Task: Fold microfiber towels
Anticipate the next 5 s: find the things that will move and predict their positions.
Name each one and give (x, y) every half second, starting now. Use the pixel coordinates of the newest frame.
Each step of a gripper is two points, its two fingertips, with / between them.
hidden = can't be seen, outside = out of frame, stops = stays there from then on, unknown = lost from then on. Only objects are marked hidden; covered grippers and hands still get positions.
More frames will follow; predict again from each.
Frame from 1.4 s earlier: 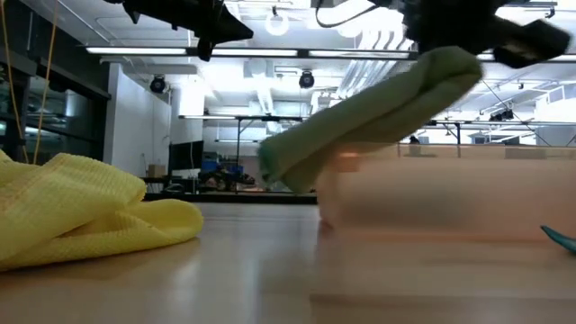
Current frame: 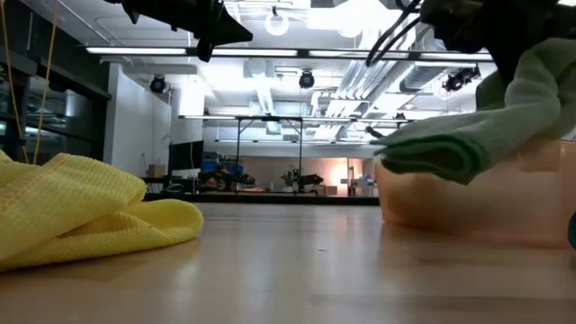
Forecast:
green microfiber towel: (500, 121) (513, 130) (527, 139) (531, 166) (527, 181) (514, 186) (517, 191) (520, 196) (521, 201) (518, 201) (515, 202)
translucent orange bin: (522, 193) (522, 193) (522, 193) (518, 193) (504, 193) (502, 193) (502, 193) (502, 193) (502, 193) (499, 193) (496, 193)
robot's right gripper: (524, 97)/(524, 97) (541, 115)/(541, 115) (483, 145)/(483, 145) (571, 157)/(571, 157) (558, 147)/(558, 147) (521, 157)/(523, 157) (557, 155)/(559, 154) (564, 152)/outside (557, 141)/outside (487, 134)/(510, 147) (475, 155)/(476, 156)

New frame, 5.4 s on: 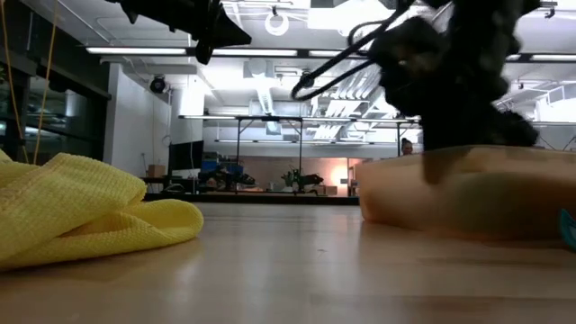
green microfiber towel: (513, 202) (428, 200) (403, 201) (400, 201) (400, 201) (400, 201) (386, 200) (345, 199) (335, 199) stops
translucent orange bin: (493, 193) (413, 193) (389, 193) (387, 193) (387, 193) (387, 193) (371, 192) (328, 190) (318, 190) stops
robot's left gripper: (251, 41)/(251, 41) (250, 41)/(250, 41) (243, 41)/(243, 41) (244, 33)/(244, 33) (268, 42)/(268, 42) (244, 114)/(244, 114) (225, 187)/(225, 187) (232, 192)/(232, 192) (253, 130)/(253, 130) (256, 74)/(256, 74) (259, 72)/(259, 72)
robot's right gripper: (430, 179)/(431, 179) (293, 184)/(293, 184) (294, 150)/(294, 150) (399, 126)/(399, 126) (501, 124)/(501, 124) (515, 189)/(515, 189) (458, 184)/(458, 184) (404, 187)/(404, 187) (428, 176)/(428, 176) (517, 195)/(518, 195) (518, 217)/(538, 214)

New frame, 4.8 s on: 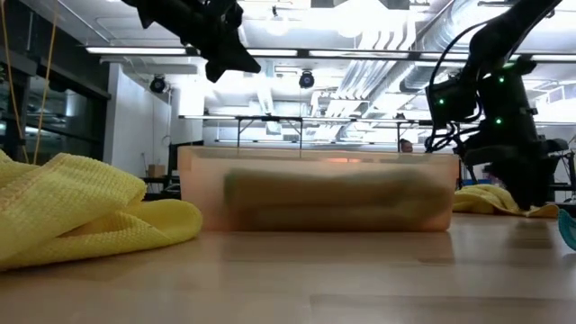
yellow microfiber towel: (491, 202) (480, 199) (470, 196) (384, 169) (357, 162) (347, 160) (345, 159) (339, 151) (331, 143) (327, 141) (315, 137)
robot's left gripper: (259, 71)/(259, 71) (259, 72)/(259, 72) (255, 21)/(255, 21) (258, 30)/(258, 30) (283, 73)/(285, 71) (330, 130)/(338, 124) (333, 136)/(341, 133) (337, 150)/(342, 147) (338, 149)/(340, 147) (335, 153)/(340, 150) (333, 151)/(333, 150)
robot's right gripper: (528, 209)/(541, 205) (526, 220)/(540, 218) (459, 169)/(459, 170) (367, 85)/(367, 85) (342, 74)/(342, 74) (333, 80)/(333, 80) (332, 78)/(332, 78) (327, 63)/(327, 63) (325, 52)/(325, 52) (323, 47)/(323, 47) (321, 42)/(321, 42)

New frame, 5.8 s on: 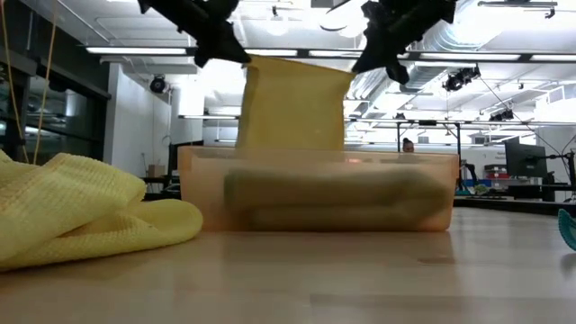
yellow microfiber towel: (293, 131) (299, 140) (305, 150) (311, 160) hidden hidden hidden hidden hidden hidden hidden
robot's left gripper: (249, 63)/(249, 63) (243, 81)/(243, 81) (244, 85)/(244, 85) (234, 141)/(234, 141) (250, 141)/(250, 141) (248, 161)/(248, 161) (250, 161)/(250, 161) (250, 160)/(250, 160) stops
robot's right gripper: (354, 73)/(354, 73) (357, 86)/(357, 86) (370, 95)/(370, 95) (401, 139)/(401, 139) (430, 163)/(430, 163) (431, 163)/(433, 165) (441, 158)/(436, 165) (443, 168)/(429, 169) (416, 161)/(414, 172) (405, 164)/(411, 174) (409, 173)/(400, 173)

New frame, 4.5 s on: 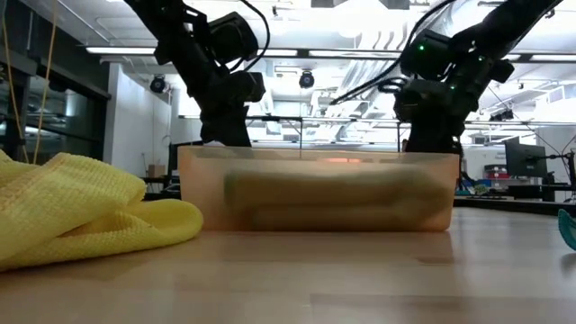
robot's left gripper: (252, 159)/(252, 159) (254, 158)/(254, 158) (254, 158)/(254, 158) (255, 155)/(255, 155) (247, 156)/(247, 156) (248, 172)/(248, 172) (258, 168)/(258, 169) (255, 182)/(255, 183) (257, 177)/(257, 177) (252, 170)/(252, 175) (262, 160)/(263, 164)
robot's right gripper: (405, 164)/(411, 174) (409, 173)/(400, 173) (393, 176)/(389, 173) (391, 160)/(391, 160) (391, 151)/(391, 151) (389, 151)/(389, 151) (390, 173)/(390, 173) (386, 176)/(386, 176) (384, 172)/(385, 172) (384, 172)/(398, 171) (389, 166)/(404, 172)

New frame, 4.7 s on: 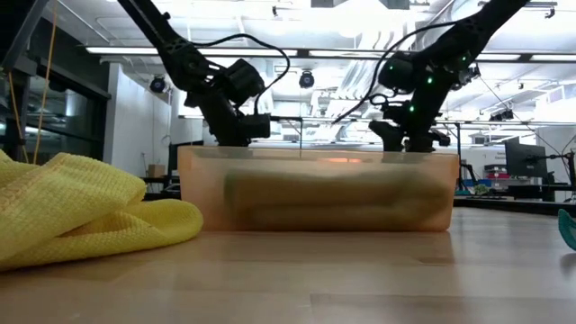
robot's left gripper: (251, 168)/(252, 176) (267, 162)/(269, 163) (268, 171)/(271, 171) (271, 189)/(274, 189) (271, 197)/(272, 197) (265, 202)/(265, 203) (262, 204)/(260, 207) (263, 204)/(261, 206) (260, 205)/(260, 206) (260, 206)/(260, 206) (252, 207)/(252, 207)
robot's right gripper: (385, 168)/(401, 169) (386, 169)/(401, 176) (379, 194)/(380, 195) (407, 206)/(407, 206) (422, 185)/(422, 185) (418, 155)/(418, 155) (419, 154)/(419, 154) (419, 162)/(419, 162) (429, 196)/(420, 197) (428, 213)/(418, 212) (427, 213)/(427, 213)

